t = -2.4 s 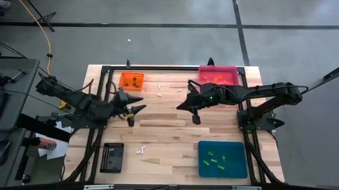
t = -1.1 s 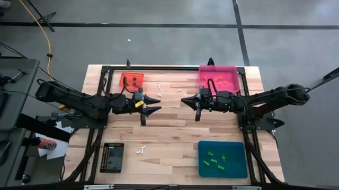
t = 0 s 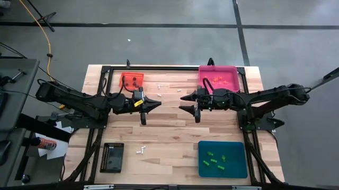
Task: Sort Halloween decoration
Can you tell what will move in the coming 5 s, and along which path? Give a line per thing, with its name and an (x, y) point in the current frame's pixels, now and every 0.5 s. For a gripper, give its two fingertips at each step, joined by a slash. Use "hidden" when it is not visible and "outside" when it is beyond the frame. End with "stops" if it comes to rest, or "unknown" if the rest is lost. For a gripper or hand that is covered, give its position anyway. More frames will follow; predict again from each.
robot's left gripper: (162, 104)/(162, 104) (161, 105)/(161, 105) (161, 105)/(161, 105) (161, 104)/(161, 104) (161, 101)/(161, 101) (160, 102)/(160, 102) (159, 100)/(159, 100) (156, 96)/(156, 96) stops
robot's right gripper: (180, 107)/(181, 99) (179, 104)/(181, 97) (180, 100)/(181, 99) (181, 100)/(181, 100) (205, 98)/(209, 96) (221, 95)/(228, 95) (221, 98)/(227, 98) (219, 100)/(225, 102) (217, 101)/(223, 103) (220, 103)/(222, 104) (221, 104)/(221, 104)

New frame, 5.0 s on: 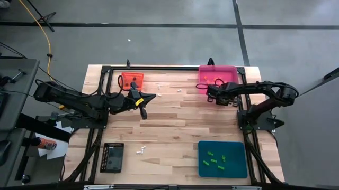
small white bone: hidden hidden (189, 91) (185, 96) (179, 100) (153, 124) (132, 144) (118, 152) (115, 149) stops
robot's left gripper: (156, 95)/(156, 95) (156, 95)/(156, 95) (158, 100)/(158, 100) (159, 101)/(159, 101) (158, 98)/(158, 98) (153, 87)/(153, 87) (152, 85)/(152, 85) (152, 85)/(152, 85) (152, 85)/(152, 86) (152, 85)/(152, 85) (144, 85)/(144, 85)
robot's right gripper: (221, 104)/(221, 104) (215, 100)/(215, 100) (190, 89)/(190, 89) (185, 97)/(185, 96) (181, 101)/(181, 101) (153, 124)/(153, 124) (132, 145)/(132, 145) (117, 153)/(117, 153) (117, 149)/(118, 146) (122, 151)/(122, 144) (165, 139)/(165, 139)

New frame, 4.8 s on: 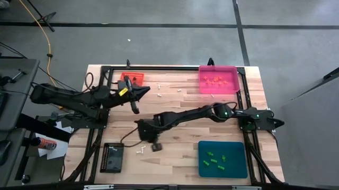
black mesh basket: (112, 158) (112, 158) (112, 158) (112, 158) (114, 158) (116, 157) (118, 157) stops
small white bone: (114, 149) (114, 149) (114, 149) hidden hidden hidden hidden (122, 148) stops
robot's left gripper: (150, 87)/(150, 87) (141, 87)/(141, 87) (145, 110)/(145, 110) (118, 154)/(118, 154) (113, 159)/(113, 159) (121, 157)/(121, 157) (127, 155)/(127, 155) (122, 147)/(122, 147) (138, 94)/(138, 94) (154, 97)/(154, 97) (159, 92)/(159, 92)
robot's right gripper: (146, 141)/(145, 141) (182, 130)/(182, 130) (195, 117)/(195, 117) (195, 111)/(195, 111) (195, 107)/(195, 107) (195, 107)/(195, 107) (196, 107)/(196, 107) (195, 107)/(195, 107) (192, 99)/(192, 99) (193, 90)/(193, 90) (192, 91)/(192, 91)

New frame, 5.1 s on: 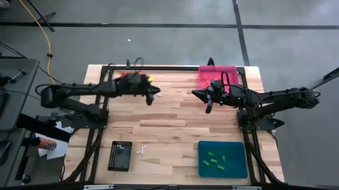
robot's left gripper: (159, 89)/(160, 91) (157, 91)/(159, 95) (158, 92)/(160, 96) (159, 94)/(159, 99) (158, 96)/(159, 97) (159, 97)/(159, 98) (159, 97)/(159, 97) (163, 83)/(163, 83) (159, 87)/(159, 87) (156, 92)/(156, 92) (155, 94)/(155, 94)
robot's right gripper: (192, 91)/(192, 91) (192, 93)/(192, 93) (192, 94)/(192, 94) (192, 94)/(192, 94) (192, 94)/(192, 94) (192, 94)/(192, 94) (192, 94)/(192, 94) (192, 95)/(192, 95) (192, 89)/(192, 89) (177, 90)/(177, 90) (177, 93)/(177, 93)

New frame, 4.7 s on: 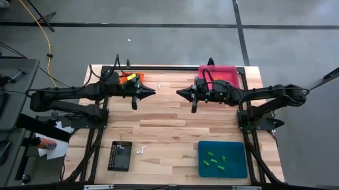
small white bone: (155, 91) hidden hidden hidden (124, 163) stops
robot's left gripper: (156, 92)/(156, 92) (148, 113)/(148, 113) (122, 152)/(122, 152) (120, 156)/(120, 157) (124, 148)/(123, 153) (152, 99)/(153, 105) (164, 95)/(164, 98) (163, 94)/(163, 94) (162, 95)/(162, 95) stops
robot's right gripper: (177, 92)/(177, 92) (177, 95)/(177, 95) (179, 97)/(179, 97) (180, 94)/(180, 94) (180, 94)/(180, 94) (180, 99)/(180, 99) (177, 97)/(177, 97) (177, 98)/(177, 98) (182, 96)/(183, 96) (208, 102)/(212, 99) (210, 98)/(216, 97)

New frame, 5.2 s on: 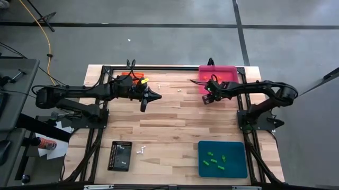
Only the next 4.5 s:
small white bone: hidden hidden hidden hidden hidden hidden (169, 87) (168, 91) (156, 110) (136, 135)
robot's left gripper: (161, 97)/(161, 97) (161, 97)/(161, 97) (161, 97)/(161, 97) (161, 97)/(161, 97) (161, 93)/(161, 93) (163, 92)/(163, 92) (163, 91)/(163, 91) (163, 89)/(163, 89) (155, 73)/(155, 73) (154, 73)/(154, 73)
robot's right gripper: (209, 99)/(215, 97) (211, 99)/(214, 98) (213, 99)/(213, 99) (210, 104)/(210, 104) (191, 115)/(191, 115) (171, 94)/(171, 94) (170, 88)/(170, 88) (170, 88)/(170, 88) (158, 111)/(158, 111) (135, 138)/(135, 138)

